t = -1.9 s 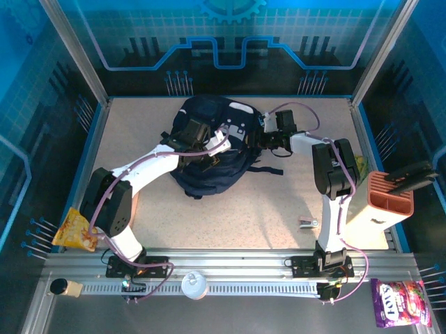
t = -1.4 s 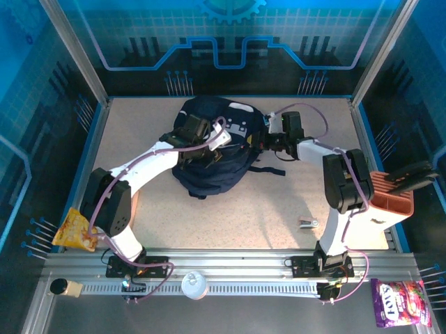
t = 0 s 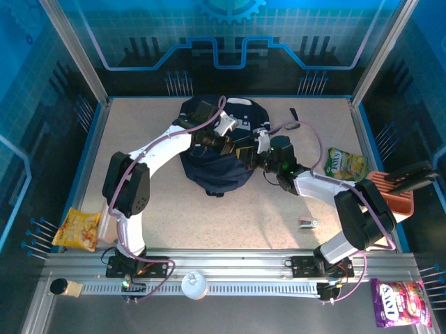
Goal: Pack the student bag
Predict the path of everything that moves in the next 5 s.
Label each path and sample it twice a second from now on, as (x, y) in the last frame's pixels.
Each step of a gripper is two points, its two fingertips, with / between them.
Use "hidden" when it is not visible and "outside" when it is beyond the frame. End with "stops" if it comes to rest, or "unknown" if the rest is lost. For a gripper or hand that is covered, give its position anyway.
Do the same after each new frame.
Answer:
robot's left gripper: (219, 142)/(220, 142) (221, 140)/(222, 140) (222, 136)/(224, 137) (221, 136)/(223, 137) (217, 135)/(223, 138) (197, 148)/(214, 148) (205, 152)/(217, 151) (209, 151)/(217, 153) (213, 153)/(213, 153) (205, 160)/(205, 160) (197, 165)/(198, 165)
robot's right gripper: (237, 151)/(238, 151) (238, 155)/(239, 154) (249, 154)/(256, 154) (250, 139)/(256, 147) (244, 136)/(249, 146) (240, 139)/(243, 143) (240, 140)/(242, 143) (240, 140)/(242, 143) (240, 140)/(242, 143) (241, 143)/(242, 145) (246, 145)/(247, 147)

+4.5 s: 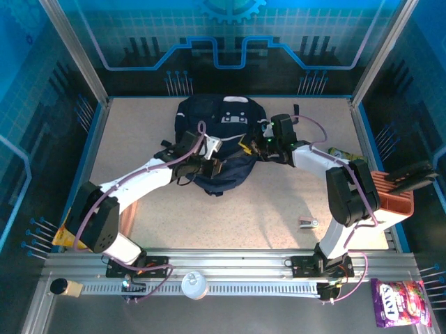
navy blue backpack: (220, 143) (221, 144) (223, 145) (223, 145) (223, 145) (223, 145) (223, 145) (223, 145) (224, 145) (226, 145) (231, 144)
robot's left gripper: (205, 160)/(205, 160) (197, 165)/(198, 165) (202, 166)/(203, 166) (200, 168)/(200, 168) (194, 172)/(196, 171) (194, 158)/(206, 153) (201, 160)/(207, 154) (200, 159)/(203, 156) (201, 157)/(201, 157) (183, 158)/(183, 158) (174, 151)/(174, 150)
robot's right gripper: (241, 143)/(242, 145) (246, 145)/(247, 147) (240, 145)/(245, 153) (234, 153)/(235, 155) (237, 148)/(238, 149) (236, 146)/(237, 147) (236, 146)/(237, 147) (236, 146)/(237, 147) (237, 145)/(238, 147) (246, 141)/(246, 143) (249, 141)/(250, 143)

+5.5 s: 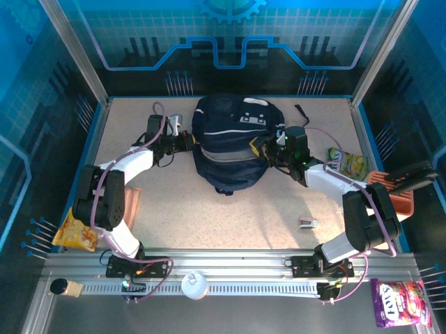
pink translucent pencil case: (118, 215) (118, 215) (118, 215) (118, 215) (118, 215) (118, 215) (124, 209) (133, 200) (143, 191) (150, 183) (153, 182)
robot's left gripper: (179, 137)/(179, 137) (182, 137)/(183, 137) (198, 146)/(198, 146) (194, 145)/(194, 145) (189, 132)/(189, 132) (182, 122)/(187, 120) (136, 150)/(154, 135) (110, 209)/(127, 190) (129, 195)/(143, 176) (144, 162)/(158, 142) (125, 188)/(141, 170)
robot's right gripper: (251, 143)/(252, 144) (252, 142)/(255, 149) (239, 149)/(245, 161) (241, 152)/(242, 154) (243, 152)/(243, 152) (239, 151)/(244, 159) (243, 147)/(261, 156) (234, 139)/(255, 144) (233, 138)/(254, 144) (231, 138)/(251, 143) (228, 141)/(247, 146)

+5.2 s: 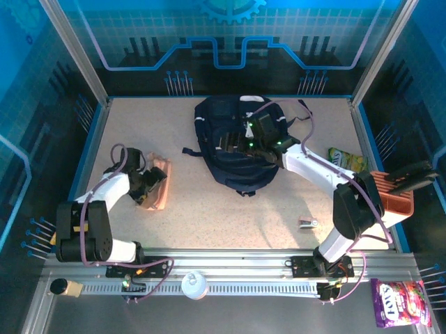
pink translucent pencil case: (154, 183) (164, 181) (166, 181) (167, 180) (171, 175) (176, 167) (181, 160) (219, 134) (272, 125) (294, 131) (297, 136)
robot's left gripper: (132, 197)/(147, 181) (148, 184)/(160, 169) (153, 171)/(169, 166) (159, 171)/(166, 171) (153, 157)/(154, 156) (155, 152)/(155, 151) (154, 151)/(158, 142) (145, 144)/(161, 125) (193, 134)/(218, 138) (223, 138)/(233, 153) (226, 142)/(230, 149)
robot's right gripper: (224, 143)/(243, 147) (208, 156)/(225, 158) (210, 155)/(227, 159) (212, 154)/(229, 157) (207, 156)/(223, 156) (179, 177)/(194, 167) (183, 170)/(187, 168) (221, 141)/(223, 141) (277, 136)/(280, 137) (294, 146)/(296, 147) (295, 147)/(297, 148)

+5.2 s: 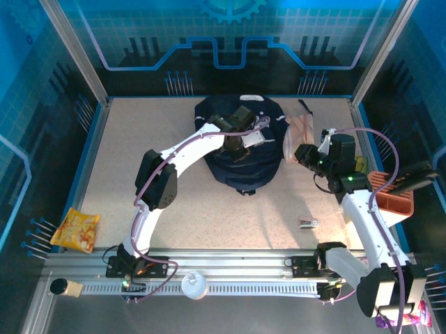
pink translucent pencil case: (299, 138) (301, 144) (272, 146) (253, 140) (245, 133) (245, 131) hidden hidden hidden hidden hidden
robot's left gripper: (228, 144)/(229, 146) (232, 129)/(233, 129) (237, 112)/(237, 112) (239, 112)/(239, 112) (237, 112)/(237, 112) (236, 111)/(237, 111) (233, 120)/(245, 120) (192, 136)/(201, 128) (197, 133)/(203, 127) (199, 134)/(205, 128) (198, 131)/(198, 131)
robot's right gripper: (297, 149)/(300, 151) (305, 160)/(307, 162) (280, 154)/(281, 156) (260, 142)/(261, 144) (245, 132)/(246, 134) (258, 139)/(264, 149) (288, 144)/(301, 157) (274, 146)/(288, 156) (265, 145)/(277, 156) (261, 149)/(271, 160) (254, 144)/(264, 153)

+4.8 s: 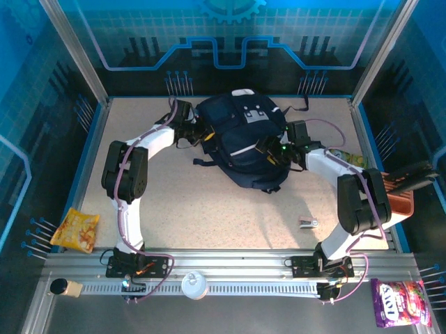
navy blue backpack: (246, 139) (228, 135) (226, 133) stops
robot's left gripper: (202, 131)/(202, 130) (186, 141)/(186, 141) (189, 141)/(189, 141) (192, 141)/(192, 140) (193, 141)/(193, 140) (195, 138)/(195, 137) (188, 149)/(193, 138) (191, 145)/(193, 137) (192, 138)/(192, 137) stops
robot's right gripper: (257, 147)/(267, 157) (246, 133)/(257, 140) (246, 130)/(261, 134) (215, 159)/(227, 162) (213, 150)/(223, 153) (219, 152)/(224, 153) (219, 152)/(222, 153) (220, 152)/(223, 153) (221, 148)/(227, 149) (219, 152)/(226, 155) (217, 153)/(221, 155)

